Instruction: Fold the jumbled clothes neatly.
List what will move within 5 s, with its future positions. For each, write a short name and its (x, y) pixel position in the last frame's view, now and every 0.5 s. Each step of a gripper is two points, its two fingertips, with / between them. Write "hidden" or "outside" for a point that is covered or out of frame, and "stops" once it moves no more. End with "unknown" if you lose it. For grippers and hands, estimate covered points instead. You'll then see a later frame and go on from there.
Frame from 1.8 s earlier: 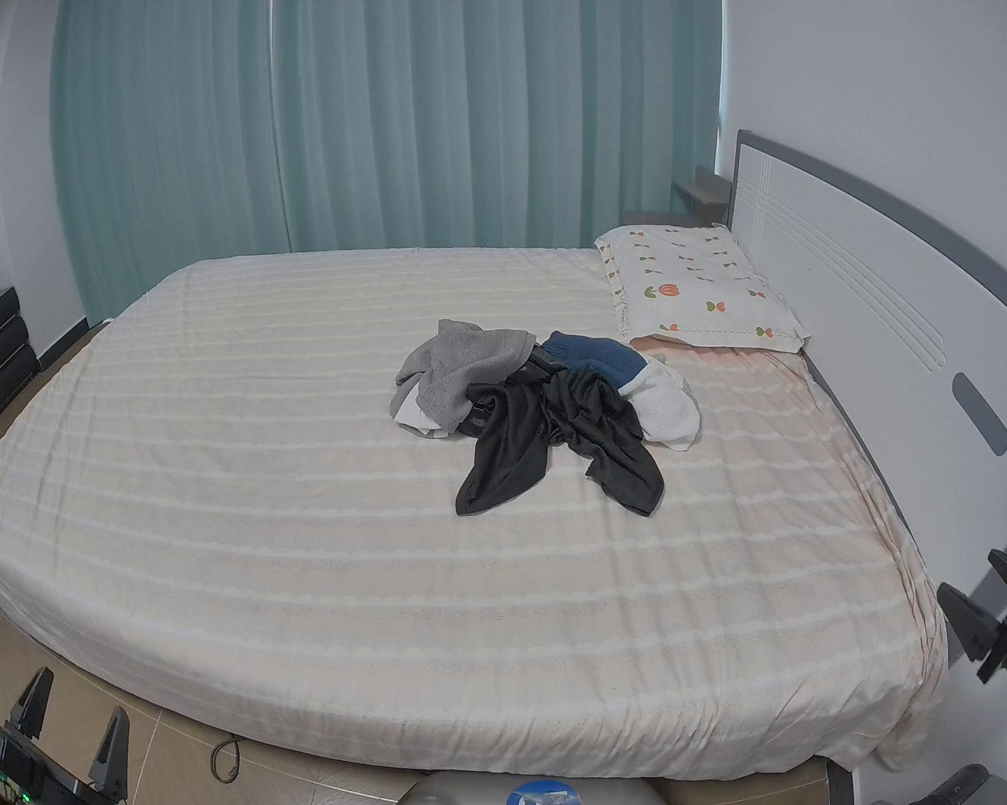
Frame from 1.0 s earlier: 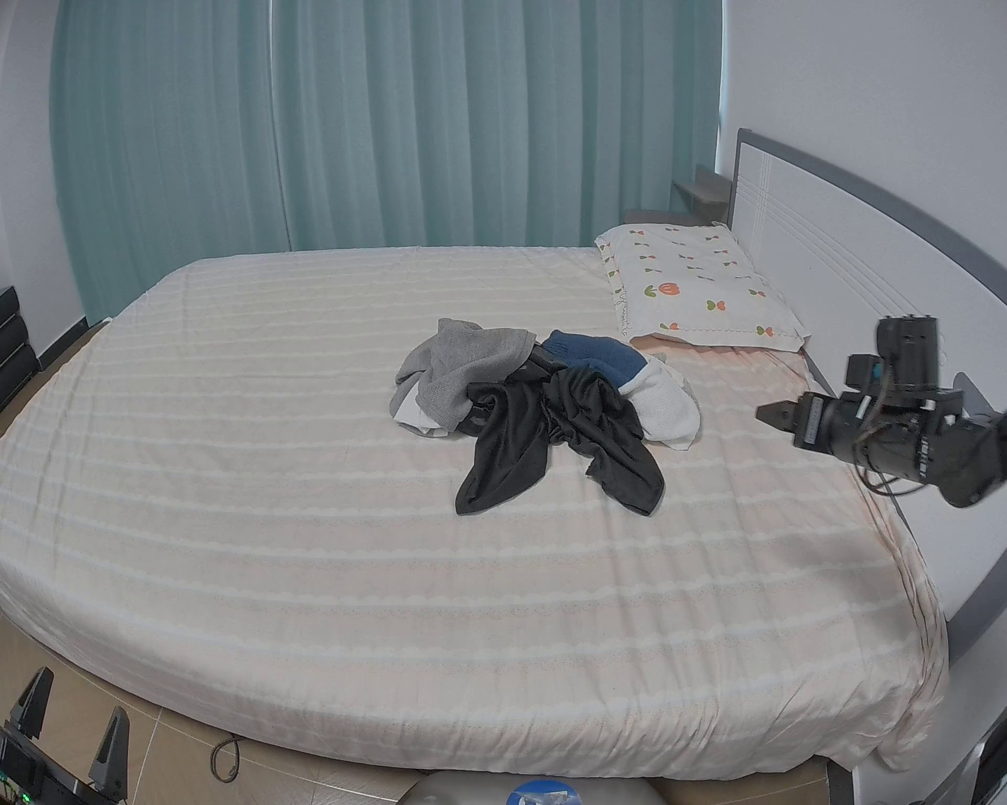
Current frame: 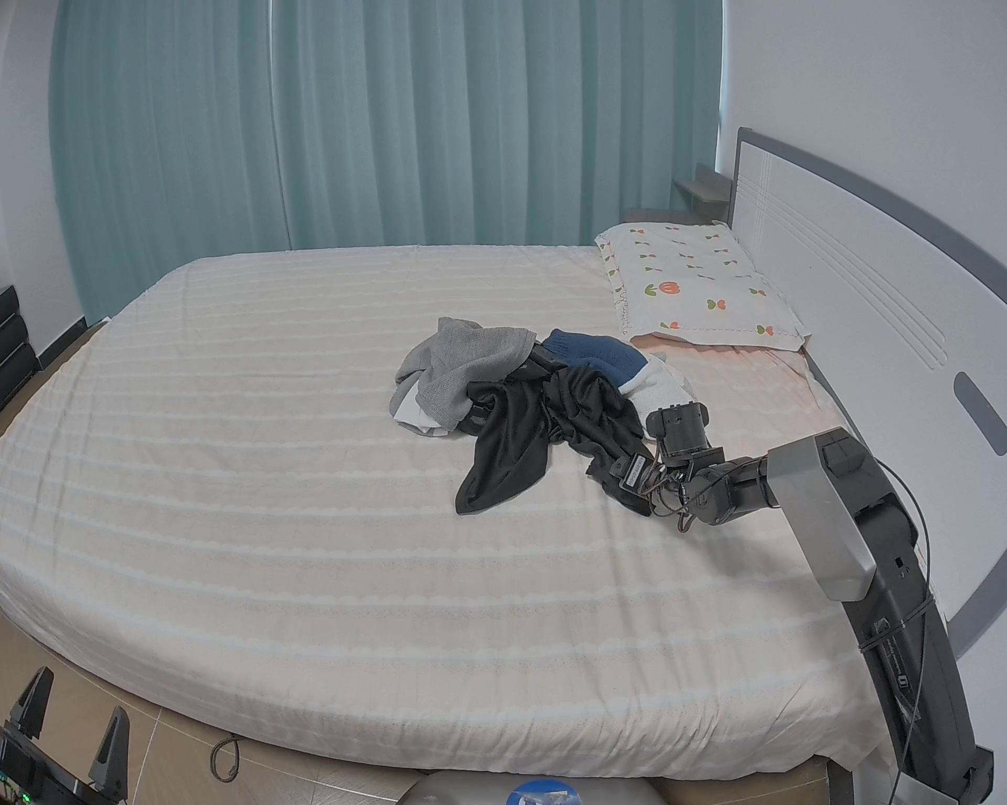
black T-shirt: (559, 431) (559, 431) (560, 432) (566, 445) (610, 447) (645, 448) (642, 449) (642, 449) (648, 445) (651, 436) (644, 425)
robot's left gripper: (51, 671)/(122, 710) (51, 671)/(122, 710) (51, 671)/(122, 710) (51, 671)/(122, 710) (51, 671)/(122, 710) (12, 624)/(71, 665) (82, 522)/(147, 553) (263, 496)/(345, 509) (433, 515)/(509, 526) (492, 523)/(563, 532) (492, 515)/(519, 515)
robot's right gripper: (618, 463)/(669, 489) (611, 471)/(650, 490) (645, 486)/(648, 488) (662, 499)/(665, 501) (720, 417)/(722, 420) (751, 311)/(752, 315) (739, 288)/(740, 291) (739, 272)/(740, 276) (752, 258)/(752, 262) (764, 247)/(765, 251) (782, 240)/(783, 243)

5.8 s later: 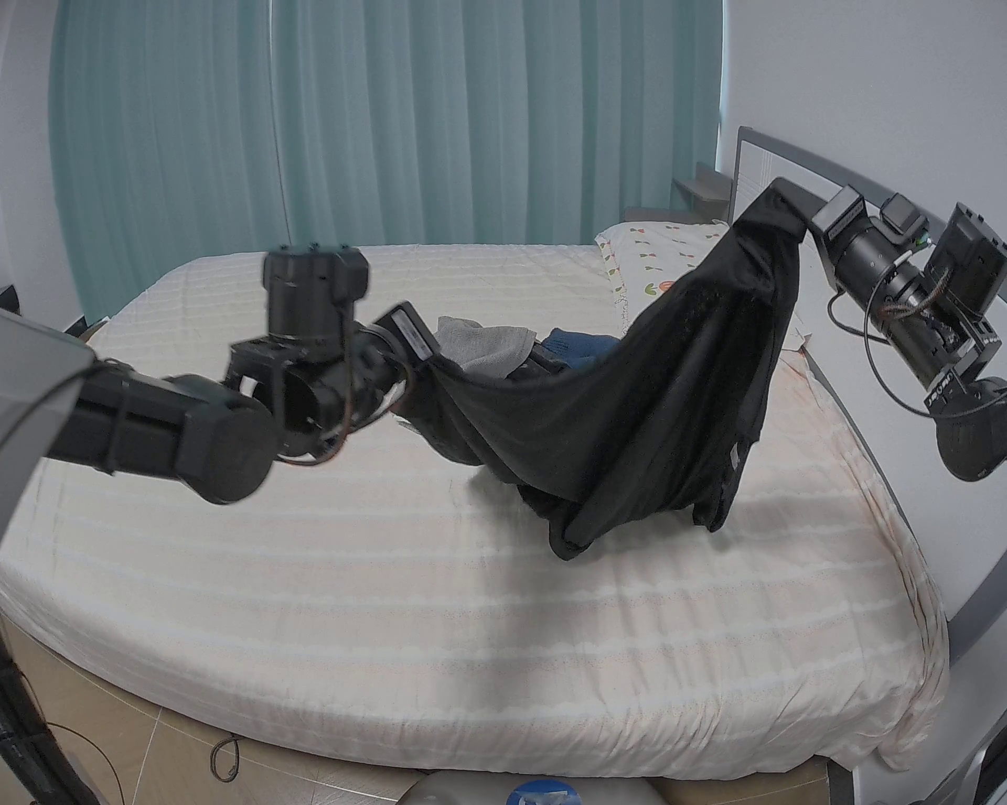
black T-shirt: (632, 406) (571, 454) (563, 492) (568, 489) (571, 481) (570, 472) (563, 470) stops
robot's left gripper: (407, 346)/(411, 343) (361, 379)/(364, 375) (354, 459)/(357, 455) (345, 447)/(347, 443) (330, 441)/(332, 437) (311, 426)/(313, 422) (304, 420)/(306, 416) (295, 412)/(297, 407) (285, 404)/(287, 400) (283, 402)/(285, 398) (301, 423)/(303, 419)
robot's right gripper: (784, 175)/(786, 179) (764, 267)/(765, 271) (735, 348)/(737, 352) (733, 354)/(734, 357) (724, 337)/(726, 340) (690, 313)/(693, 316) (694, 303)/(696, 306) (699, 290)/(701, 293) (702, 272)/(704, 275) (710, 277)/(712, 280) (737, 315)/(739, 318)

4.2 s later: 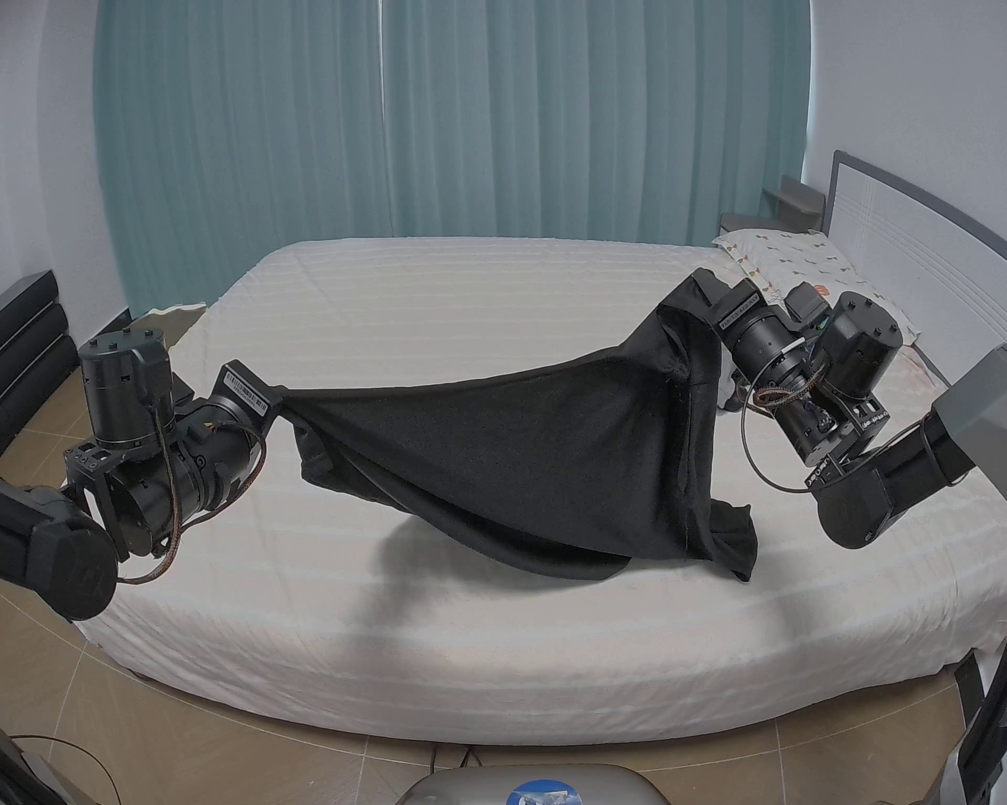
black T-shirt: (555, 459) (558, 471) (564, 462) (569, 401) (559, 408) (547, 454) (535, 518) (529, 560) (530, 577) stops
robot's left gripper: (282, 401)/(285, 397) (289, 408)/(291, 404) (302, 426)/(305, 422) (283, 371)/(285, 366) (281, 285)/(284, 280) (322, 329)/(325, 325) (358, 378)/(361, 375) (379, 434)/(392, 417) (335, 479)/(374, 431) (334, 515)/(374, 465) (310, 559)/(349, 505)
robot's right gripper: (704, 267)/(707, 271) (717, 296)/(719, 299) (755, 305)/(757, 308) (836, 181)/(837, 185) (843, 108)/(845, 113) (780, 189)/(782, 193) (729, 297)/(731, 299) (696, 369)/(710, 382) (714, 409)/(756, 442) (721, 458)/(762, 492) (732, 511)/(769, 548)

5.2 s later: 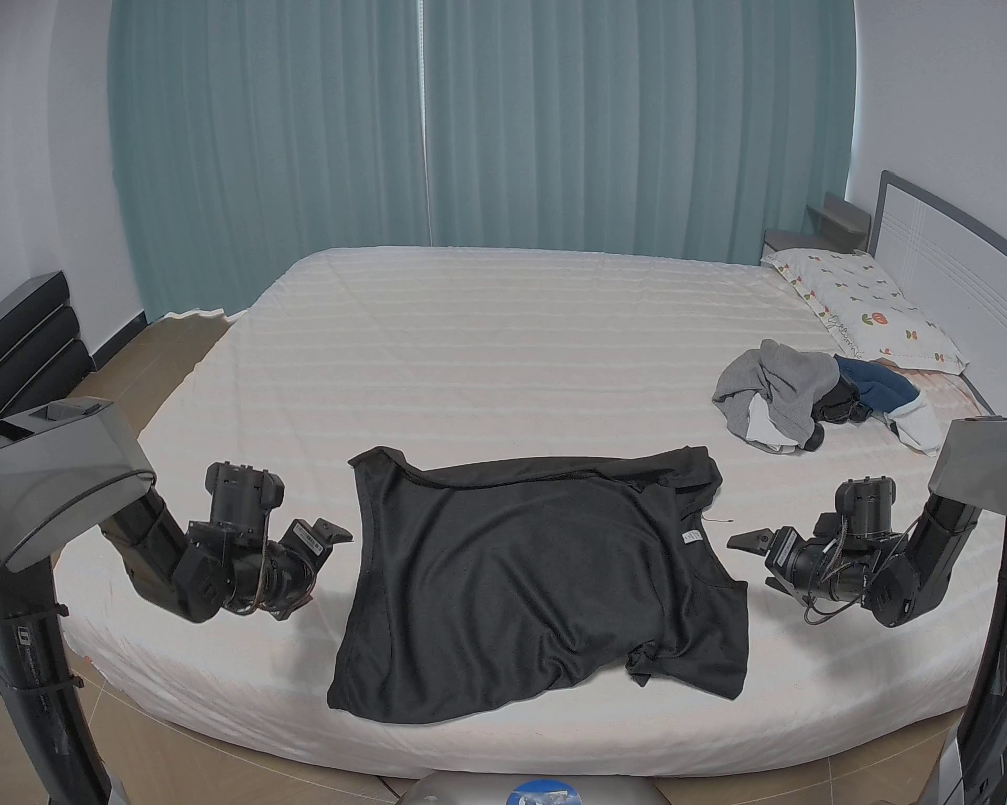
black T-shirt: (530, 579) (527, 562) (514, 535) (493, 529) (484, 530) (483, 530) (482, 529) (480, 525) (480, 524) stops
robot's left gripper: (310, 594)/(350, 538) (334, 650)/(376, 593) (343, 633)/(379, 572) (325, 628)/(366, 572) (290, 648)/(341, 606) (283, 646)/(333, 605) (293, 611)/(296, 609) (266, 578)/(269, 576) (264, 572)/(266, 569) (260, 575)/(262, 572) (246, 542)/(248, 539)
robot's right gripper: (733, 535)/(770, 572) (738, 571)/(773, 609) (731, 549)/(763, 587) (722, 556)/(754, 594) (718, 560)/(751, 598) (712, 561)/(746, 598) (710, 555)/(744, 591) (681, 534)/(720, 568) (650, 531)/(689, 562) (678, 520)/(680, 522) (689, 462)/(691, 464)

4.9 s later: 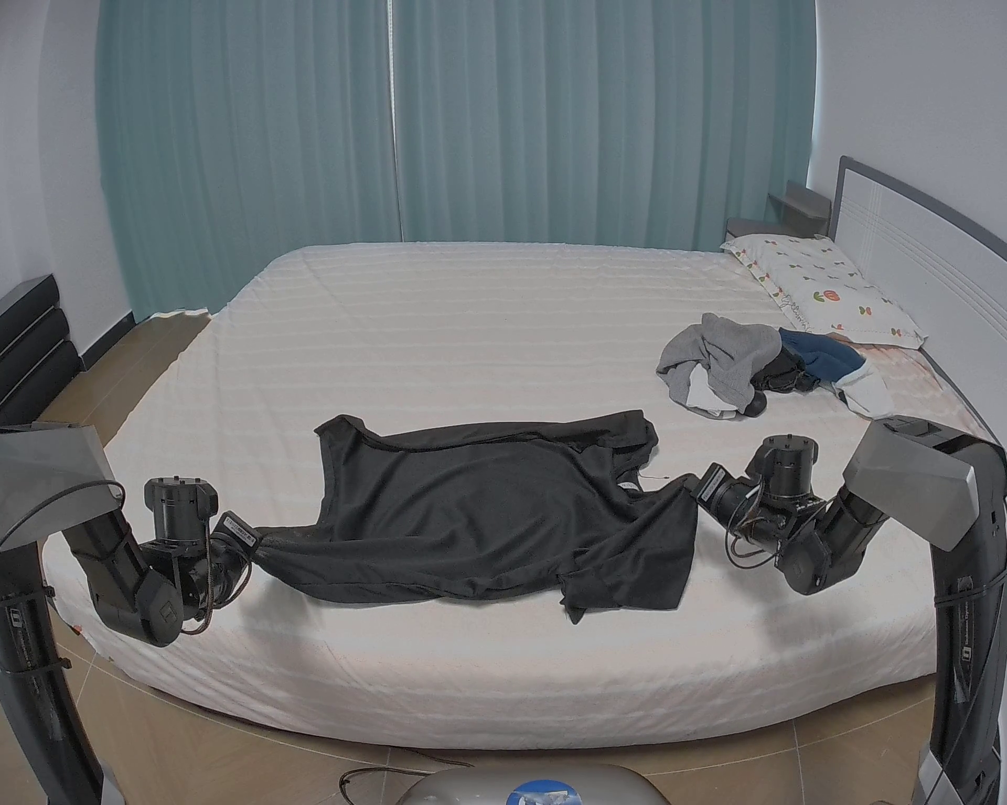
black T-shirt: (485, 519) (481, 508) (481, 509) (481, 509) (481, 509) (483, 511) (488, 516) (495, 529) (499, 542) stops
robot's left gripper: (247, 547)/(249, 544) (244, 534)/(245, 531) (249, 546)/(250, 543) (250, 552)/(252, 549) (250, 555)/(252, 552) (251, 555)/(253, 552) (250, 564)/(251, 561) (238, 587)/(241, 584) (242, 626)/(245, 624) (223, 637)/(278, 609) (231, 625)/(285, 592)
robot's right gripper: (691, 475)/(693, 477) (679, 425)/(682, 427) (654, 439)/(679, 458) (667, 472)/(707, 502) (635, 508)/(678, 537) (640, 532)/(659, 544) (675, 543)/(677, 544) (712, 604)/(715, 605) (716, 642)/(719, 643) (685, 611)/(731, 632) (697, 544)/(729, 590)

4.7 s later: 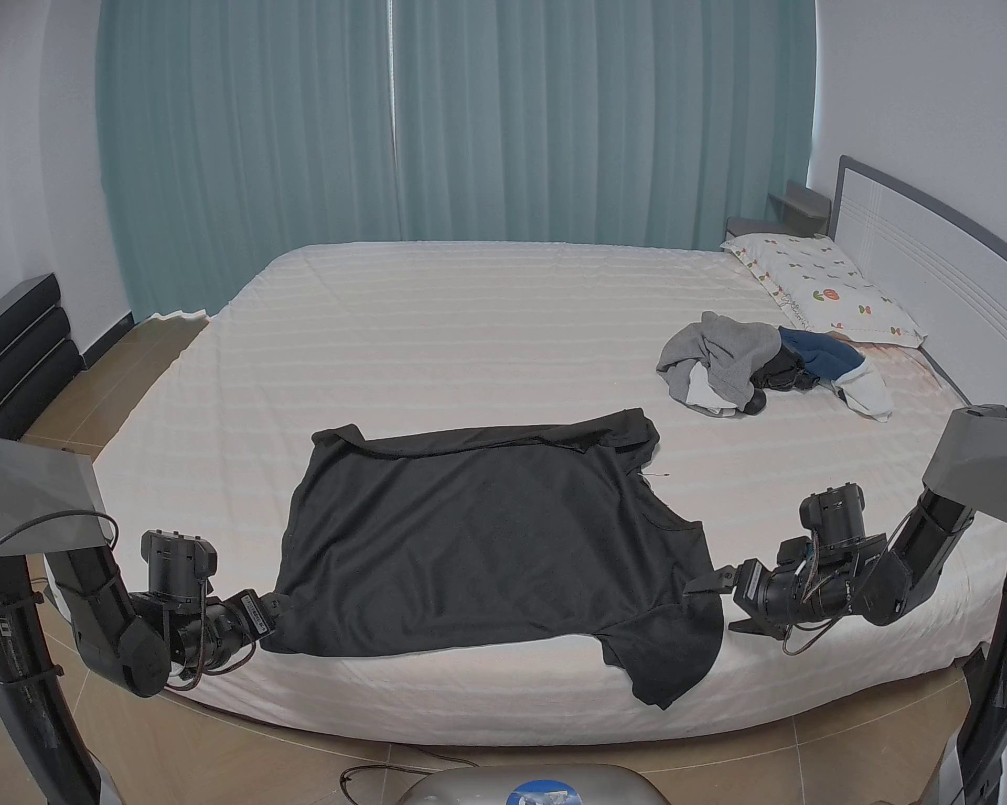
black T-shirt: (499, 549) (499, 548) (502, 548) (511, 550) (533, 549) (536, 569) (535, 590) stops
robot's left gripper: (231, 633)/(287, 604) (231, 621)/(283, 586) (231, 617)/(282, 580) (227, 611)/(274, 570) (232, 615)/(279, 575) (244, 611)/(288, 566) (250, 577)/(290, 527) (279, 495)/(316, 444) (316, 477)/(352, 432) (327, 491)/(361, 450) (323, 446)/(325, 443)
robot's right gripper: (688, 583)/(732, 619) (697, 548)/(729, 595) stops

